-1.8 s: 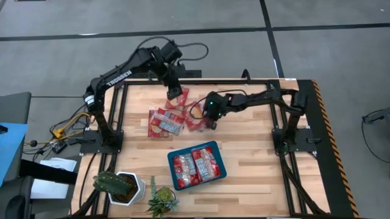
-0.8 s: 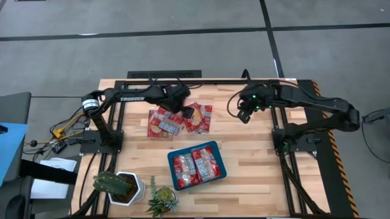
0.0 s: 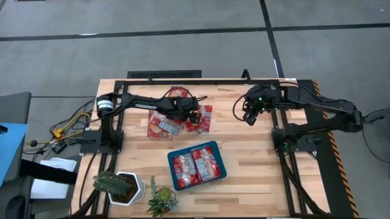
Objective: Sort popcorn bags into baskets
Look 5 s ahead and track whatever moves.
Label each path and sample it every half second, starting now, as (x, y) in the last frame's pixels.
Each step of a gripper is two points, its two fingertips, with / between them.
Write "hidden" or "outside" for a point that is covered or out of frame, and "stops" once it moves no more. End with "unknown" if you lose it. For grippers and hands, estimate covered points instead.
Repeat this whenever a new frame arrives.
red popcorn bag: (194, 117) (199, 116) (200, 115) (201, 117) (200, 119) (193, 136) (186, 154) (185, 164) stops
red popcorn bag with white label: (167, 122) (173, 122) stops
robot's left gripper: (185, 116)/(195, 118) (187, 121)/(197, 121) (189, 120)/(192, 119) (196, 118)/(196, 118) (195, 119)/(195, 119) (179, 147)/(179, 147) (177, 163)/(177, 163) (177, 163)/(179, 164) (171, 143)/(177, 143) (163, 109)/(170, 111) (175, 102)/(179, 107)
robot's right gripper: (241, 110)/(244, 106) (242, 110)/(245, 105) (241, 109)/(244, 105) (241, 108)/(243, 105) (241, 108)/(243, 105) (241, 110)/(243, 106) (240, 111)/(242, 108) (240, 111)/(242, 108) (240, 111)/(242, 107) (228, 111)/(230, 107) (223, 115)/(224, 111)

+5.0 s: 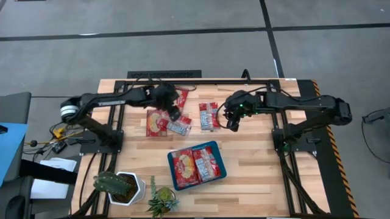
small potted succulent: (162, 200) (162, 200) (163, 199) (164, 198) (163, 198) (163, 198) (163, 198) (163, 198) (163, 198) (163, 203) (163, 209)
robot's left gripper: (175, 102)/(179, 107) (167, 86)/(173, 88) (167, 90)/(174, 91) (170, 91)/(177, 92) (165, 88)/(172, 88) (160, 88)/(168, 88) (158, 86)/(166, 87) (170, 90)/(171, 90) (174, 99)/(174, 99) (178, 107)/(178, 107) (181, 114)/(181, 114)
robot's right gripper: (223, 115)/(224, 111) (214, 110)/(216, 107) (207, 112)/(209, 109) (202, 109)/(204, 106) (193, 96)/(194, 94) (180, 98)/(180, 98) (186, 103)/(186, 103) (213, 90)/(213, 90) (237, 90)/(237, 90) (243, 96)/(244, 95) (242, 100)/(242, 100)

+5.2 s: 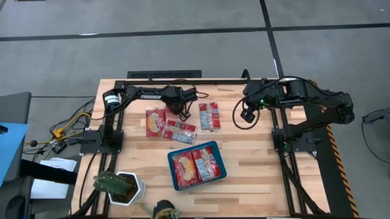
red popcorn bag with white label: (180, 132) (180, 132) (180, 132) (180, 132) (188, 136) stops
red popcorn bag: (156, 123) (155, 123) (155, 123) (155, 123) (168, 131) (168, 131) (168, 131) (168, 130) (170, 126) (172, 122) (176, 124)
robot's left gripper: (177, 108)/(177, 108) (172, 96)/(172, 96) (163, 110)/(163, 110) (149, 118)/(149, 118) (169, 124)/(169, 124) (156, 121)/(160, 122) (158, 130)/(166, 128) (161, 130)/(167, 127) (164, 127)/(164, 127) (168, 118)/(168, 118) (173, 114)/(173, 114)
robot's right gripper: (242, 100)/(242, 100) (242, 100)/(242, 100) (241, 100)/(242, 100) (239, 102)/(240, 101) (234, 105)/(235, 104) (213, 109)/(214, 108) (193, 115)/(193, 114) (185, 124)/(185, 123) (186, 124)/(186, 123) (194, 101)/(195, 101) (217, 99)/(218, 98)

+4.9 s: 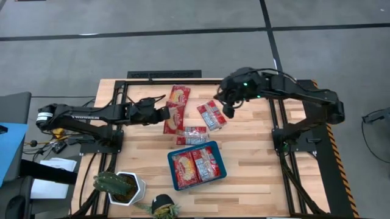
red popcorn bag: (174, 119) (185, 142) (191, 157) (187, 163) (184, 165) stops
robot's left gripper: (171, 114)/(171, 114) (181, 136)/(181, 136) (188, 154)/(188, 154) (182, 162)/(182, 162) (179, 162)/(181, 161) (175, 160)/(181, 157) (158, 153)/(161, 153) (154, 145)/(154, 145) (154, 145)/(154, 145) (155, 140)/(155, 140) (155, 139)/(155, 139)
robot's right gripper: (214, 98)/(214, 98) (224, 107)/(224, 106) (226, 114)/(226, 113) (226, 116)/(226, 115) (226, 118)/(226, 116) (222, 121)/(222, 120) (195, 139)/(195, 138) (172, 158)/(172, 158) (182, 168)/(182, 168) (179, 149)/(179, 149) (176, 146)/(176, 145)

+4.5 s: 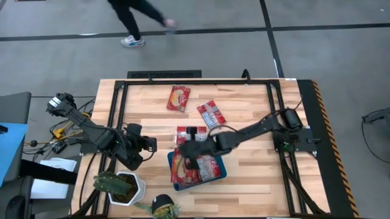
red popcorn bag with white label: (191, 136) (191, 136) (191, 136) (191, 136) (191, 136) (191, 136) (196, 136) (196, 135) (195, 132) (197, 127) (201, 137)
robot's left gripper: (155, 140)/(155, 140) (155, 139)/(155, 139) (155, 136)/(155, 137) (159, 129)/(161, 129) (179, 111)/(185, 115) (191, 120)/(194, 125) (190, 129)/(191, 136) (186, 132)/(186, 132) (193, 124)/(193, 124) (196, 121)/(196, 121) (201, 124)/(201, 124)
robot's right gripper: (179, 149)/(179, 149) (176, 146)/(176, 145) (180, 154)/(180, 154) (188, 150)/(188, 149) (210, 120)/(210, 118) (218, 125)/(218, 124) (217, 126)/(217, 125) (217, 125)/(217, 124) (221, 120)/(221, 120) (226, 119)/(226, 118) (231, 118)/(232, 117)

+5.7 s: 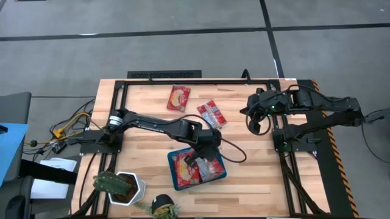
red popcorn bag: (179, 99) (179, 99) (179, 99) (179, 99) (179, 99) (179, 99) (179, 98) (179, 99) (177, 115) (173, 132) (173, 132)
robot's left gripper: (210, 154)/(210, 154) (211, 155)/(210, 156) (214, 123)/(213, 131) (184, 77)/(187, 81) (174, 76)/(174, 77) (169, 80)/(169, 80) (168, 80)/(168, 81) (168, 80)/(168, 81) (169, 82)/(169, 82) (163, 91)/(165, 94) (162, 96)/(165, 107)
robot's right gripper: (240, 113)/(240, 112) (241, 115)/(242, 114) (242, 113)/(242, 111) (218, 100)/(218, 100) (181, 97)/(181, 97) (176, 104)/(176, 104) (180, 105)/(180, 105) (181, 107)/(181, 107) (182, 130)/(182, 130) (191, 124)/(191, 123) (226, 104)/(226, 103)

